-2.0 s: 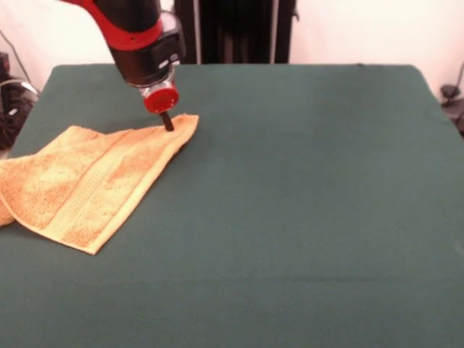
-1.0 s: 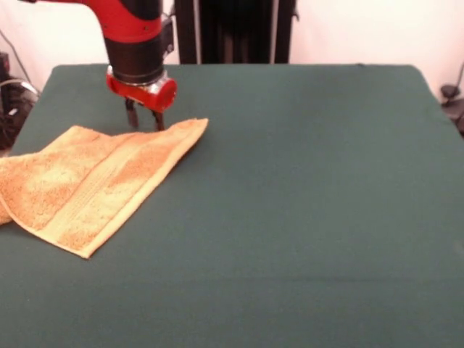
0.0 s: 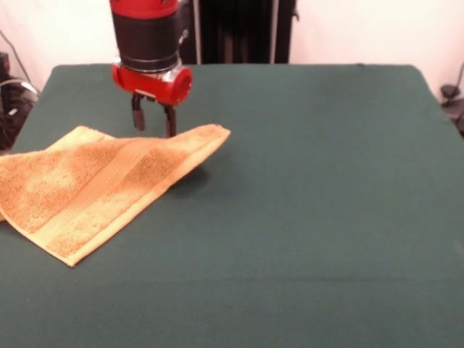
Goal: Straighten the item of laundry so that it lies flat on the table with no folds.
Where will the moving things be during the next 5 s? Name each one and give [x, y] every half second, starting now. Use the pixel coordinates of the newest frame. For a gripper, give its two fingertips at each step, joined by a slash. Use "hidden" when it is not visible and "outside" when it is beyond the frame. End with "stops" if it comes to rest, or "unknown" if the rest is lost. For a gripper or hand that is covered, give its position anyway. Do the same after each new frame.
gripper: [168, 139]/[146, 131] [198, 135]/[174, 128] [231, 149]/[205, 142] [247, 162]/[224, 156] [245, 153]/[222, 147] [227, 128]/[204, 120] [237, 153]/[215, 145] [239, 158]/[216, 149] [235, 154]/[213, 146] [230, 155]/[208, 146] [229, 156]/[208, 147]

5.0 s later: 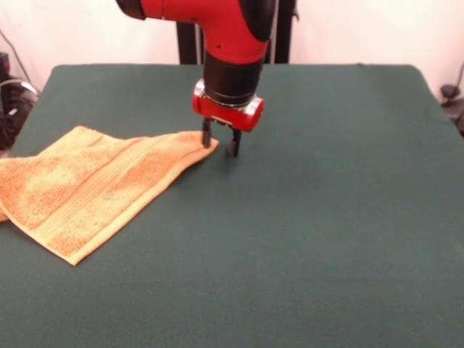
gripper: [229, 156]/[208, 147] [222, 156]/[222, 156] [222, 156]/[222, 156] [222, 156]/[222, 156] [222, 156]/[222, 156] [223, 155]/[223, 155] [223, 155]/[223, 155] [223, 152]/[223, 152] [223, 124]/[223, 124] [231, 115]/[231, 115] [228, 118]/[228, 118]

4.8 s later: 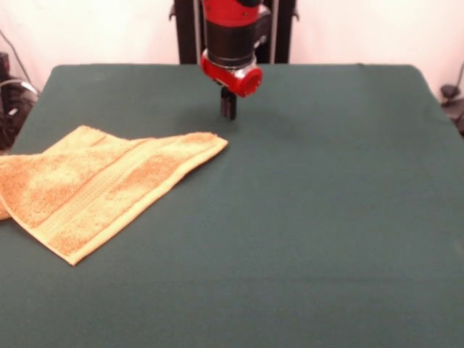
gripper: [229, 117]/[229, 117] [222, 116]/[222, 116] [149, 100]/[149, 100] [97, 109]/[97, 109] [84, 108]/[84, 108] [93, 121]/[93, 121] [104, 136]/[104, 136] [118, 147]/[118, 147] [125, 133]/[125, 133] [120, 89]/[120, 89] [131, 92]/[131, 92]

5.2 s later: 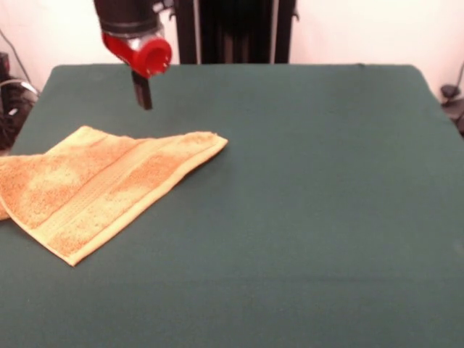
gripper: [146, 108]/[146, 108] [164, 149]/[164, 149] [166, 159]/[166, 159] [175, 157]/[175, 157] [187, 163]/[187, 163] [169, 159]/[169, 159] [172, 161]/[172, 161] [178, 176]/[178, 176] [181, 189]/[181, 189] [208, 179]/[204, 174] [227, 171]/[215, 157]

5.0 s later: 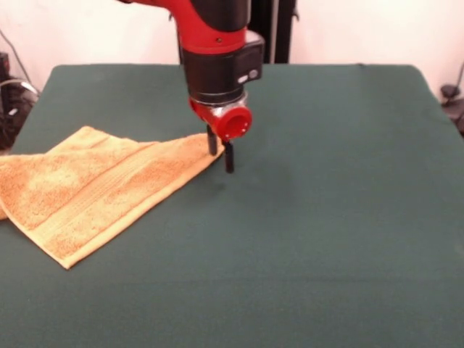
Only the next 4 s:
orange towel: [84, 186] [82, 185] [80, 184] [82, 185] [98, 185] [129, 191] [196, 180] [219, 169] [220, 168]
gripper: [227, 171]/[215, 157] [185, 159]/[176, 145] [182, 159]/[172, 147] [182, 160]/[174, 150] [196, 161]/[196, 160] [242, 175]/[241, 174] [302, 155]/[302, 154] [318, 136]/[318, 135] [314, 130]/[314, 123]

